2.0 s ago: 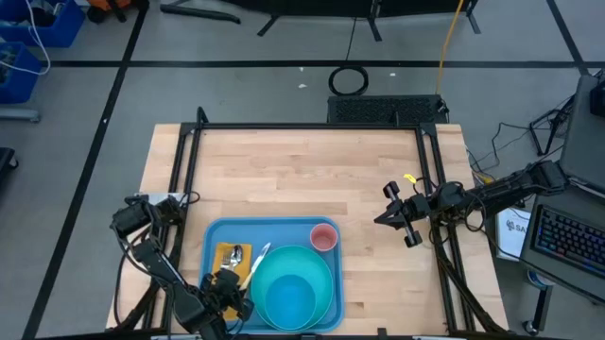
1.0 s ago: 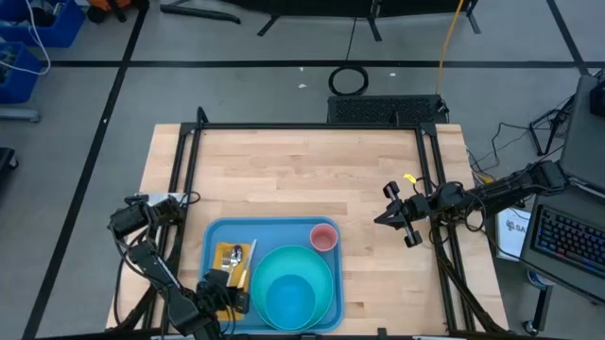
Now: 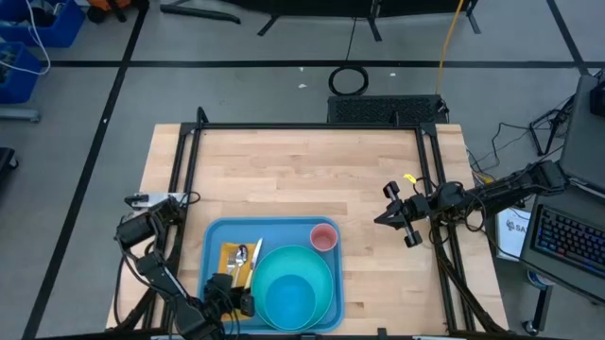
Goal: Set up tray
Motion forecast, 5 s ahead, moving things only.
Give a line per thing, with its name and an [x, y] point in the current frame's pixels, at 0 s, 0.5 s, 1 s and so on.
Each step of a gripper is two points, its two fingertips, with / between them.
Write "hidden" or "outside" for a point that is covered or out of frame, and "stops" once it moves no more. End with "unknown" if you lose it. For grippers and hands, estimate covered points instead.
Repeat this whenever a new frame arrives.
robot's left gripper: [245, 285]/[250, 287] [246, 283]/[249, 284] [247, 281]/[248, 282] [245, 278]/[247, 279] [240, 267]/[242, 269] [232, 276]/[234, 277] [229, 290]/[230, 291] [229, 289]/[231, 290] [232, 287]/[239, 293] [237, 288]/[245, 295] [241, 288]/[249, 294]

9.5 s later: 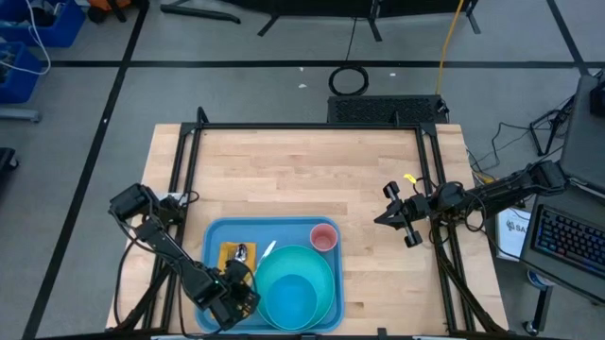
knife with cream handle: [256, 267] [257, 266] [257, 265] [256, 265] [253, 265] [250, 265] [249, 265] [248, 264] [245, 264] [243, 264] [240, 264]

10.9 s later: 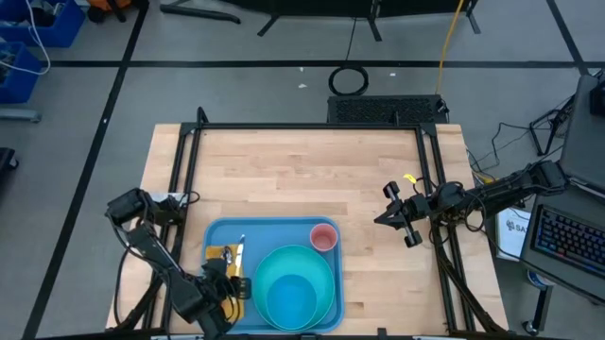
robot's left gripper: [231, 279]/[240, 280] [240, 264]/[246, 266] [244, 258]/[249, 260] [246, 260]/[246, 260] [245, 254]/[245, 255] [247, 252]/[247, 252] [245, 250]/[245, 250] [241, 248]/[241, 248] [239, 247]/[239, 247] stops

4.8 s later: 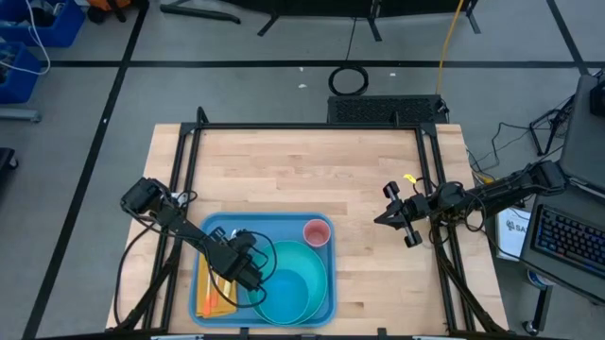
robot's left gripper: [235, 247]/[235, 247] [234, 247]/[234, 247] [234, 248]/[235, 248] [237, 248]/[237, 248] [243, 263]/[244, 264] [265, 291]/[265, 291] [277, 299]/[277, 299] [279, 288]/[279, 288] [278, 280]/[278, 280] [277, 276]/[277, 276] [277, 270]/[277, 270]

